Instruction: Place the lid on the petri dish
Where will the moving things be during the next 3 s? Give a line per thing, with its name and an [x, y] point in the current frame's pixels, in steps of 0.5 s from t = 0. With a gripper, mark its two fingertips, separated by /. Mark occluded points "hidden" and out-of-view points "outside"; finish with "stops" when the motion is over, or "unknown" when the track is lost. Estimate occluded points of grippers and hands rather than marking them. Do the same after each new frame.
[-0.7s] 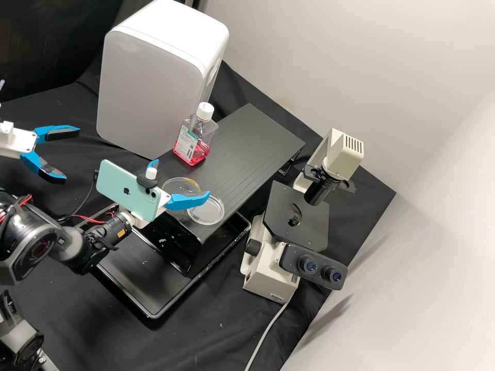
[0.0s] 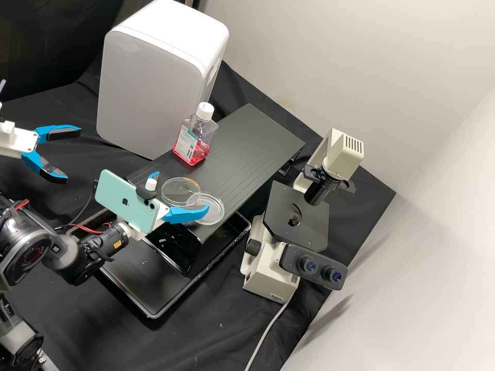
clear petri dish lid: [181, 192] [181, 192] [181, 192] [182, 192] [185, 193] [188, 194] [192, 195]
right gripper: [159, 172]/[209, 206] [161, 175]/[210, 211] [161, 175]/[210, 210] [165, 175]/[208, 207] [169, 177]/[208, 205] [173, 178]/[207, 204] [177, 179]/[207, 203]

